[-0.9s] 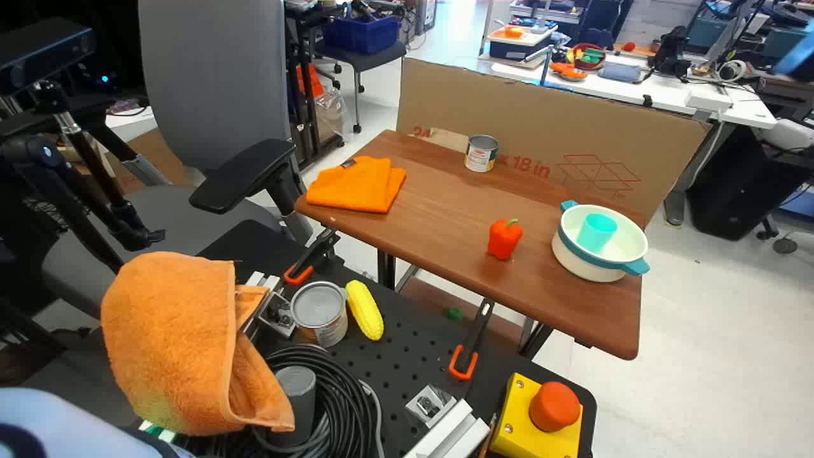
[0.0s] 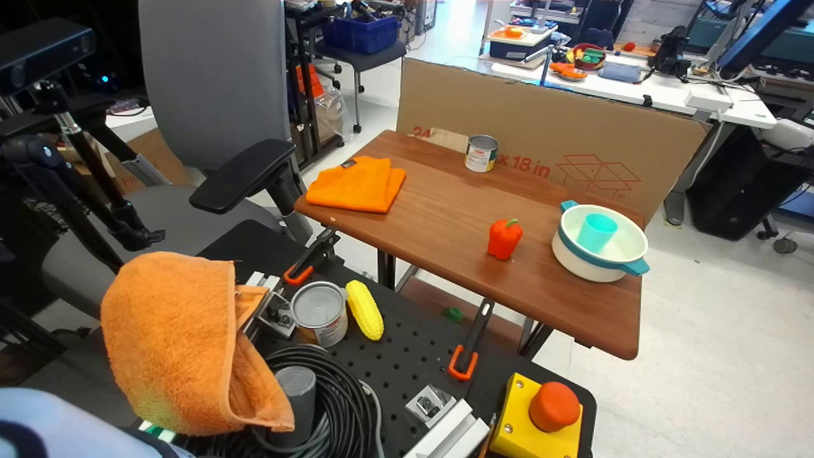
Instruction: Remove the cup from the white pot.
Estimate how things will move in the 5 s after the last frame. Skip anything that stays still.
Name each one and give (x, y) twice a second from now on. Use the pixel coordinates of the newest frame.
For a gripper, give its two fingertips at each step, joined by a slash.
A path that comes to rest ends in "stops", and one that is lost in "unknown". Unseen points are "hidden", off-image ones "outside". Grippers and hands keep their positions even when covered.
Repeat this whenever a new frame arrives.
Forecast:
teal plastic cup: (594, 235) (594, 235) (594, 235) (594, 235) (594, 235) (594, 235) (594, 235) (595, 233) (624, 201) (638, 132) (634, 117)
gripper: (731, 68)/outside (704, 121)/(599, 86) (698, 175)/(613, 148) (679, 198)/(608, 174) (659, 221)/(595, 199) (640, 235)/(580, 215) (618, 241)/(569, 224) (605, 241)/(579, 231) (639, 212)/(610, 202) (660, 129)/(628, 118) (652, 121)/(623, 111)

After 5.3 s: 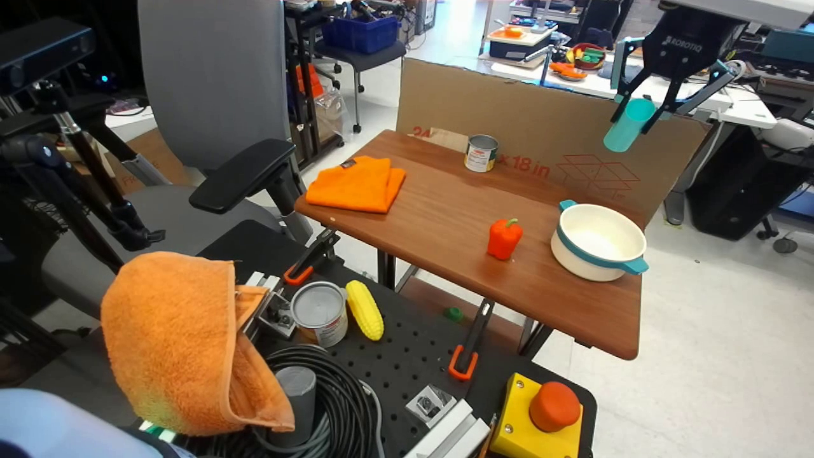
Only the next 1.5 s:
teal plastic cup: (628, 125) (613, 152) (601, 180) (598, 196)
gripper: (643, 133)/(616, 123) (624, 158)/(601, 148) (609, 189)/(589, 179) (610, 205)/(588, 194)

